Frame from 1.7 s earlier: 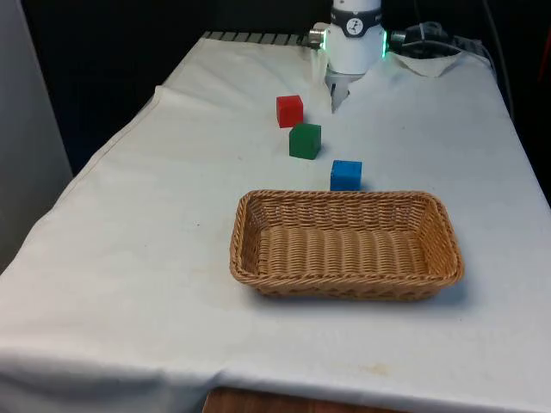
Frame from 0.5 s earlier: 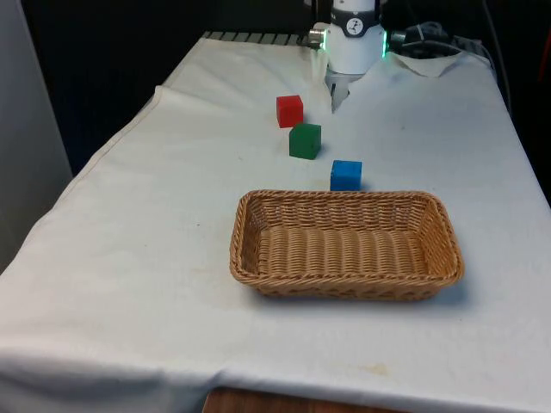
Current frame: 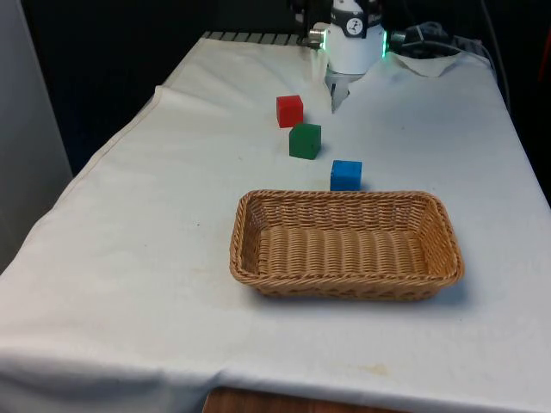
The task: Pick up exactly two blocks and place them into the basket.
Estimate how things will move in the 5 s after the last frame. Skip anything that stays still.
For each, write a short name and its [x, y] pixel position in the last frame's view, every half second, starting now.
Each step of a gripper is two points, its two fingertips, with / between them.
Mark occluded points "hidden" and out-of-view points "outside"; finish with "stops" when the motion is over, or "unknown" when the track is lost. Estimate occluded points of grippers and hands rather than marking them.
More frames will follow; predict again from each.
green block: [305, 141] [305, 141] [305, 141] [305, 141] [305, 141] [305, 141] [304, 141] [304, 137] [307, 125] [310, 111] [309, 102]
black two-finger gripper: [306, 34]/[364, 37] [296, 58]/[352, 63] [287, 82]/[339, 89] [277, 100]/[327, 108] [278, 114]/[326, 123] [280, 129]/[325, 138] [284, 136]/[319, 143] [288, 136]/[318, 141] [292, 123]/[322, 128] [293, 110]/[325, 114] [290, 101]/[325, 103]

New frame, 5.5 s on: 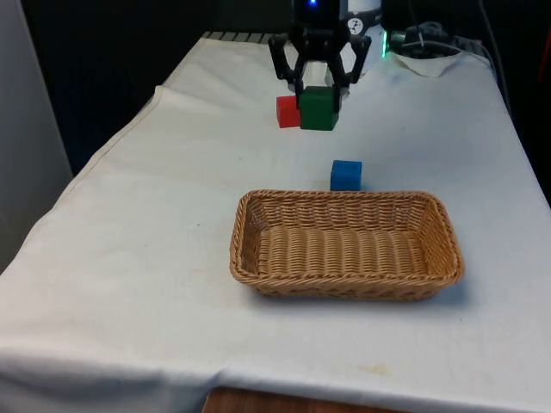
green block: [319, 108] [337, 127] [352, 166] [367, 204] [377, 235] [380, 248] stops
black two-finger gripper: [299, 108]/[337, 111] [316, 127]/[356, 131] [330, 165]/[372, 170] [344, 204]/[387, 210] [353, 232]/[402, 239] [351, 239]/[415, 247] [349, 219]/[420, 230] [349, 179]/[420, 189] [347, 149]/[416, 156] [345, 127]/[411, 134] [339, 110]/[402, 117]

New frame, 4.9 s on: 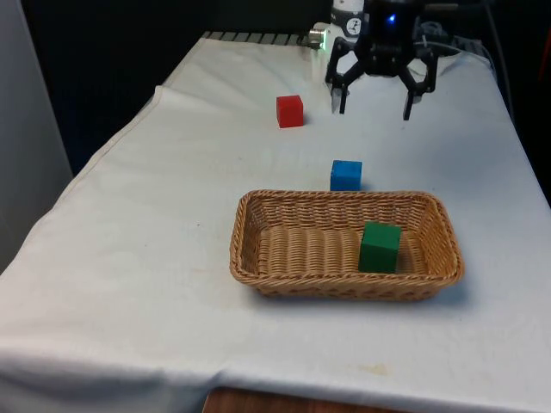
black two-finger gripper: [342, 113]/[405, 120] [327, 101]/[388, 106] [312, 93]/[370, 96] [308, 87]/[364, 87] [300, 84]/[354, 84] [280, 88]/[331, 89] [264, 94]/[313, 94] [265, 97]/[312, 95] [265, 100]/[311, 96] stops

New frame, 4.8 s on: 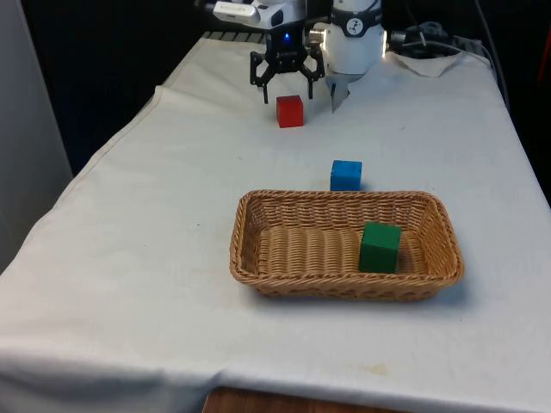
red block: [289, 111] [289, 111] [289, 111] [289, 111] [289, 111] [292, 111] [297, 106] [294, 100] [291, 93] [288, 91] [285, 100]
black two-finger gripper: [266, 103]/[311, 98] [270, 104]/[315, 100] [275, 105]/[319, 101] [274, 109]/[318, 105] [275, 115]/[311, 113] [279, 118]/[307, 115] [284, 113]/[313, 109] [280, 106]/[310, 103] [276, 100]/[308, 97] [272, 98]/[307, 96] [269, 107]/[305, 105]

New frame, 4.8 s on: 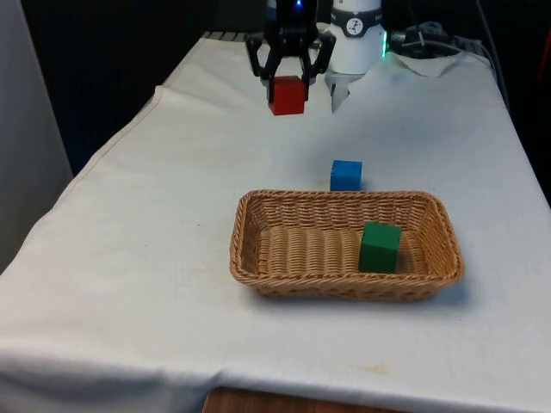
red block: [287, 96] [283, 108] [282, 122] [285, 143] [293, 178] [301, 207] [306, 228] [303, 238] stops
black two-finger gripper: [270, 102]/[306, 100] [266, 115]/[303, 112] [264, 129]/[303, 127] [267, 151]/[307, 148] [274, 187]/[316, 182] [282, 218]/[324, 211] [286, 233]/[331, 227] [278, 229]/[338, 221] [274, 211]/[342, 203] [270, 185]/[341, 179] [264, 161]/[337, 156]

